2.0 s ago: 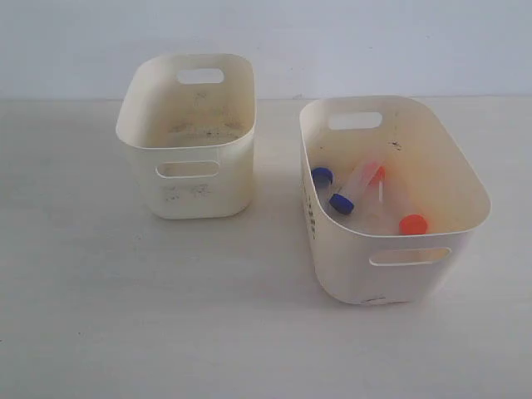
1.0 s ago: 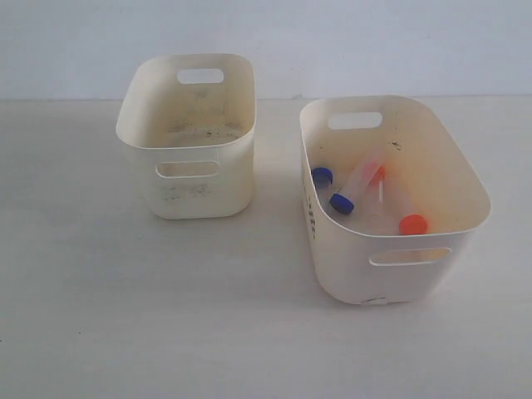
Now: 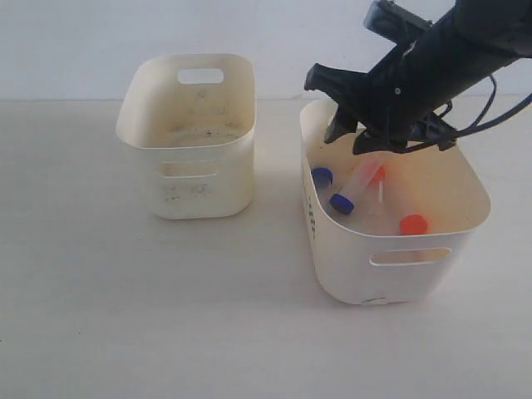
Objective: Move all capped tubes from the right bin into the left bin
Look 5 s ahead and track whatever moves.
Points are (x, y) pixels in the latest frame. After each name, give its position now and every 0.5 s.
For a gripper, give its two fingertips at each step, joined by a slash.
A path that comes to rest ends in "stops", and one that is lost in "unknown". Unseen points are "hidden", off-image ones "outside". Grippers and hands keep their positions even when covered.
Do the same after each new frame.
clear tube with blue cap: (358, 183) (358, 183) (358, 183) (358, 184) (358, 187) (356, 193) (366, 144) (331, 65) (224, 44) hidden hidden
robot's right gripper: (321, 133)/(350, 145) (346, 155)/(374, 165) (331, 157)/(377, 176) (330, 165)/(374, 185) (335, 164)/(368, 178) (334, 173)/(372, 188) (342, 160)/(363, 168) (315, 39)/(339, 49) (191, 2)/(218, 14) (149, 57)/(201, 72) (300, 50)/(300, 50)

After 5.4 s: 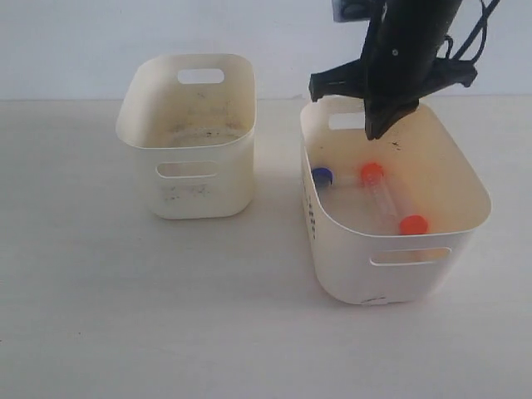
clear tube with orange cap: (380, 195) (380, 195) (380, 195) (380, 195) (378, 195) (372, 195) (372, 181) (348, 83) (239, 29) (169, 24) (155, 52)
robot's right gripper: (368, 132)/(368, 131) (355, 169)/(390, 165) (348, 190)/(400, 181) (339, 196)/(401, 186) (348, 206)/(397, 196) (360, 210)/(383, 205) (361, 195)/(384, 190) (332, 96)/(360, 89) (226, 5)/(257, 12) (120, 5)/(153, 14) (121, 102)/(181, 108)

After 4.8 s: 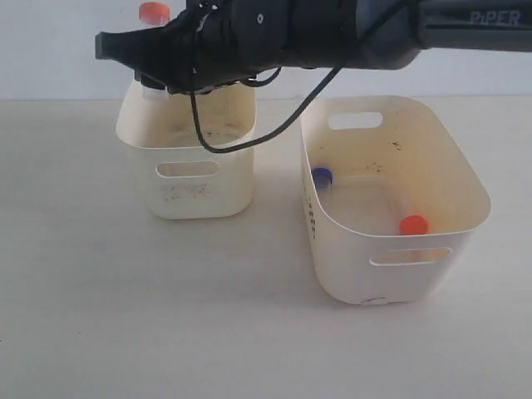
cream bin with checkered print: (392, 199) (392, 199) (392, 199) (392, 199) (392, 199) (392, 199) (392, 199) (392, 199) (386, 199) (384, 199) (380, 198)
robot's right gripper: (130, 65)/(160, 70) (125, 100)/(180, 105) (295, 37)/(296, 37) (385, 108)/(385, 108) (339, 164)/(339, 164) (340, 165)/(340, 165) (318, 188)/(359, 198) (320, 200)/(361, 209) (302, 205)/(355, 215) (313, 207)/(354, 214) (314, 204)/(356, 212)

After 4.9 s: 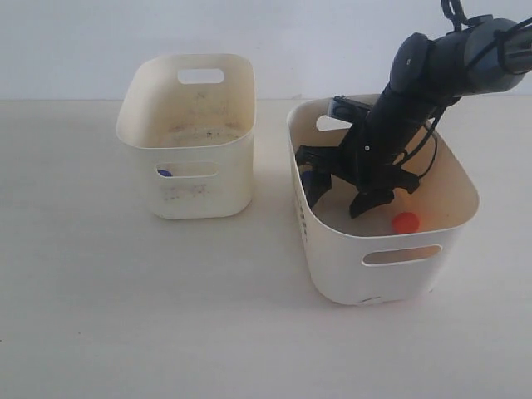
clear tube with blue cap: (316, 194) (318, 193) (326, 192) (335, 192) (334, 192) (344, 140) (354, 88) (363, 36) (211, 58) (193, 153) (194, 150)
clear tube with orange cap: (398, 204) (401, 200) (410, 195) (421, 192) (396, 199) (398, 198) stops
cream bin with checkered print: (382, 199) (375, 197) (375, 193) (384, 190) (385, 195) (388, 194) (390, 193) stops
robot's right gripper: (314, 204)/(356, 213) (314, 204)/(343, 211) (320, 204)/(340, 209) (326, 201)/(347, 204) (322, 200)/(343, 204) (320, 185)/(340, 190) (345, 138)/(367, 142) (351, 21)/(376, 28) (198, 36)/(224, 42) (170, 55)/(227, 65) (235, 31)/(238, 31)

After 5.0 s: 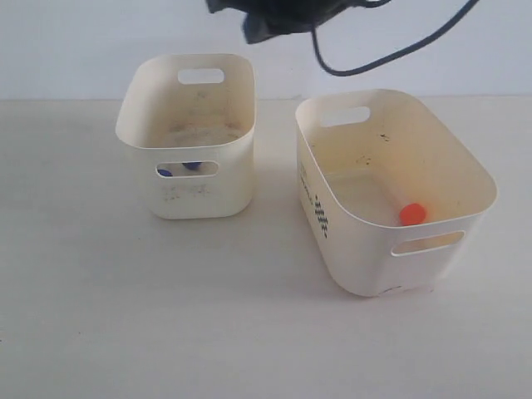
robot's right gripper: (235, 31)/(238, 31) (395, 103)/(395, 102) (387, 158)/(387, 157) (387, 157)/(388, 157) (371, 178)/(386, 173) (365, 197)/(398, 183) (366, 198)/(412, 175) (369, 210)/(413, 189) (382, 217)/(421, 198) (383, 218)/(422, 199) (393, 227)/(426, 208)

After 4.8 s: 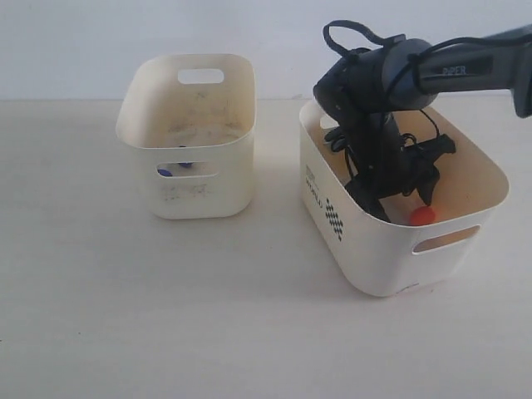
clear tube with orange cap: (409, 199) (412, 201) (406, 196) (411, 152) (385, 84) (312, 104) (238, 124) (192, 136) (186, 137) (180, 139) (180, 139)
robot's right gripper: (389, 227)/(427, 205) (407, 225)/(427, 212) (400, 213)/(422, 201) (400, 167)/(425, 156) (368, 95)/(396, 89) (205, 13)/(233, 25) (158, 57)/(186, 64) (134, 80)/(214, 94) (170, 81)/(173, 82) (174, 89)/(176, 89) (175, 90)/(176, 90)

